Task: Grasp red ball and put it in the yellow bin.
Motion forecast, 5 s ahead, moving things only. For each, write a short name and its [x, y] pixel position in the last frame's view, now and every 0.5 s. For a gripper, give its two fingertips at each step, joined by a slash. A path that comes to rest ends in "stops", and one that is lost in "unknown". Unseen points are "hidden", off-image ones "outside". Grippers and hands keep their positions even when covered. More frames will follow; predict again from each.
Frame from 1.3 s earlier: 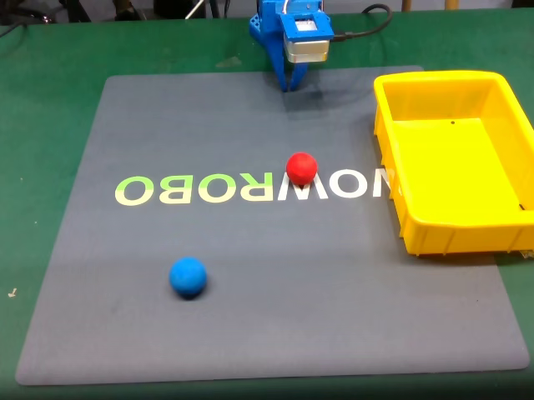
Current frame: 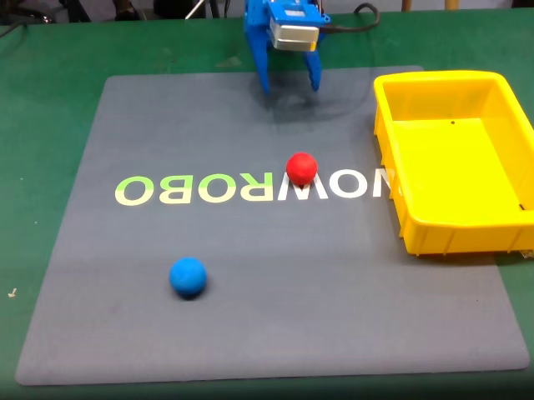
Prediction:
red ball: [302, 168] [302, 168] [302, 168] [302, 168] [300, 169] [305, 159] [343, 97] [400, 47] [464, 51] [452, 131] [481, 154]
blue robot gripper: [267, 92]/[315, 89] [269, 119]/[322, 116] [271, 147]/[328, 143] [275, 173]/[331, 167] [280, 185]/[323, 181] [292, 175]/[319, 174] [330, 116]/[360, 113] [390, 68]/[420, 63] [465, 49]/[495, 36] [460, 54]/[511, 27] [408, 58]/[458, 36]

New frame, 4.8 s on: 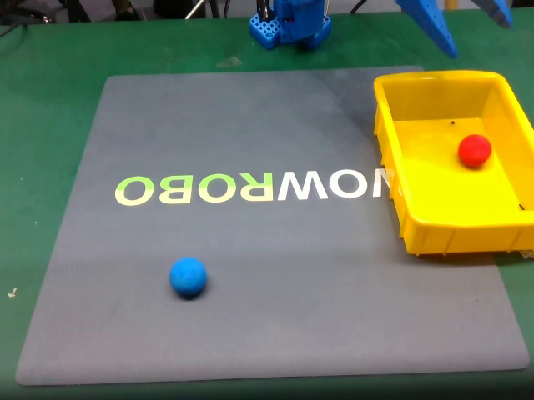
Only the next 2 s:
red ball: [474, 151] [491, 158] stops
blue robot gripper: [454, 57]/[508, 27] [340, 60]/[382, 50] [285, 89]/[291, 89] [278, 90]/[285, 89] [278, 90]/[285, 89]

